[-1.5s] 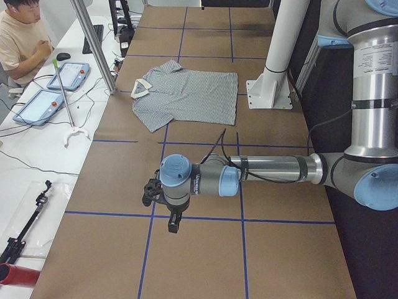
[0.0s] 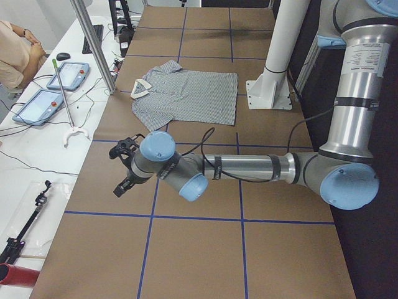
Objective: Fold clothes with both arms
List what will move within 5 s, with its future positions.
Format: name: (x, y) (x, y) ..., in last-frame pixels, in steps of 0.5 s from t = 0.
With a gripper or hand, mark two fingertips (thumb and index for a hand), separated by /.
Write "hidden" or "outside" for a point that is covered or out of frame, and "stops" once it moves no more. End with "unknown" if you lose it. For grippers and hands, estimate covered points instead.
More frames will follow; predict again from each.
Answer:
hand on the left: (37, 42)/(40, 45) (22, 37)/(21, 38) (7, 32)/(2, 32) stops
hand on the right: (36, 44)/(41, 45) (32, 43)/(37, 44) (27, 41)/(32, 42) (27, 40)/(31, 41) stops
robot's left gripper: (121, 192)/(139, 177) (107, 179)/(127, 165) (113, 174)/(132, 162) (113, 174)/(132, 162) (113, 175)/(132, 162) stops
robot's right gripper: (182, 7)/(180, 1) (170, 19)/(168, 14) (164, 42)/(165, 38) (166, 58)/(167, 55) (168, 62)/(169, 59) stops

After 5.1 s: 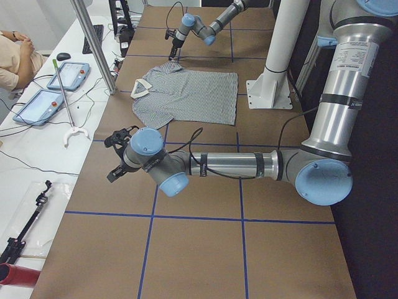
robot's left gripper: (114, 178)/(133, 164) (114, 178)/(133, 164) (114, 178)/(133, 164) (114, 178)/(133, 164) (114, 177)/(133, 164) (114, 177)/(133, 164) (115, 176)/(133, 162) (128, 162)/(142, 148) (140, 140)/(146, 128) (152, 129)/(154, 120) (152, 130)/(153, 123)
robot's right gripper: (170, 60)/(170, 58) (170, 61)/(170, 59) (171, 60)/(171, 59) (171, 59)/(171, 59) (172, 59)/(172, 59) (163, 72)/(163, 72) (162, 77)/(162, 77) (160, 70)/(162, 63) (169, 42)/(168, 37) (173, 37)/(171, 32) (173, 37)/(171, 32)

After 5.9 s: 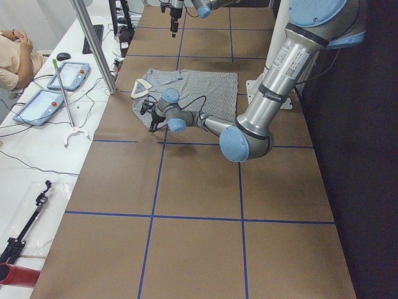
robot's left gripper: (150, 131)/(152, 125) (151, 132)/(153, 126) (151, 133)/(153, 127) (152, 126)/(152, 126) (153, 105)/(153, 105) (159, 95)/(159, 93) (162, 93)/(164, 83) (184, 96)/(187, 84) (215, 108)/(216, 96) (230, 123)/(229, 113) (233, 125)/(232, 116)
robot's right gripper: (173, 37)/(172, 32) (173, 37)/(172, 32) (173, 37)/(172, 32) (173, 37)/(171, 32) (173, 37)/(171, 32) (173, 37)/(171, 32) (175, 42)/(174, 36) (198, 59)/(199, 53) (225, 71)/(227, 66) (231, 72)/(232, 67) (230, 72)/(232, 67)

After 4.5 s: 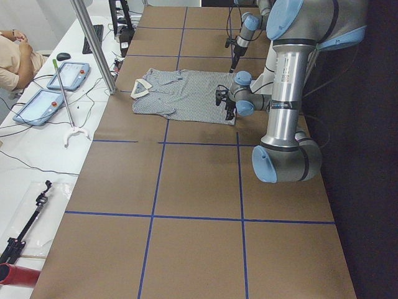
robot's left gripper: (230, 123)/(229, 113) (233, 125)/(232, 116) (233, 125)/(233, 116) (233, 123)/(233, 119) (233, 119)/(233, 119) (233, 119)/(233, 119) (233, 119)/(233, 119) (233, 119)/(233, 119) (234, 112)/(234, 112) (244, 84)/(244, 84) (236, 80)/(236, 80)
robot's right gripper: (231, 73)/(232, 67) (230, 72)/(232, 67) (230, 73)/(232, 67) (231, 73)/(232, 68) (231, 75)/(233, 70) (231, 75)/(232, 72) (232, 75)/(233, 71) (233, 74)/(233, 73) (233, 68)/(233, 68) (236, 50)/(236, 50) (231, 43)/(231, 43)

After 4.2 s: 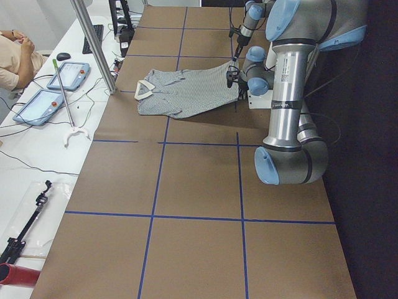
striped polo shirt: (188, 91) (186, 93) (184, 95) (182, 97) stops
robot's left gripper: (238, 100)/(238, 100) (243, 78)/(243, 78) (221, 81)/(221, 81) (188, 87)/(188, 87) (166, 102)/(166, 102) (159, 114)/(159, 114) (158, 115)/(159, 112) (169, 114)/(173, 102) (192, 121)/(193, 110) (198, 122)/(198, 114) (200, 125)/(201, 118)
robot's right gripper: (234, 61)/(234, 61) (237, 43)/(237, 43) (219, 44)/(219, 44) (190, 47)/(190, 47) (174, 58)/(174, 58) (167, 66)/(167, 66) (165, 68)/(167, 65) (164, 59)/(166, 52) (166, 56)/(166, 48) stops

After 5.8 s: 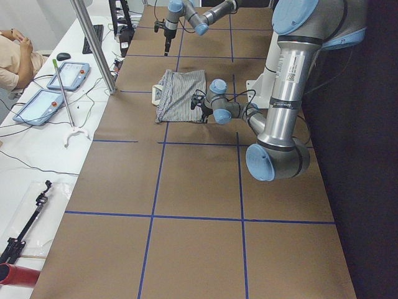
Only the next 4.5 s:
striped polo shirt: (180, 97) (171, 103) (162, 108) (157, 112) (157, 115) (157, 115) (157, 114) (161, 111) (165, 107) (175, 98)
robot's left gripper: (202, 121)/(202, 121) (175, 128)/(175, 127) (136, 130)/(136, 130) (122, 138)/(124, 136) (121, 136)/(129, 127) (122, 136)/(130, 126) (122, 136)/(131, 126) (122, 135)/(131, 125) (123, 133)/(131, 123) (125, 131)/(133, 121)
robot's right gripper: (166, 56)/(167, 48) (166, 56)/(167, 48) (165, 55)/(166, 48) (165, 57)/(167, 50) (157, 74)/(162, 70) (155, 87)/(161, 84) (156, 91)/(161, 88) (158, 89)/(158, 89) (167, 83)/(167, 82) (184, 78)/(184, 77)

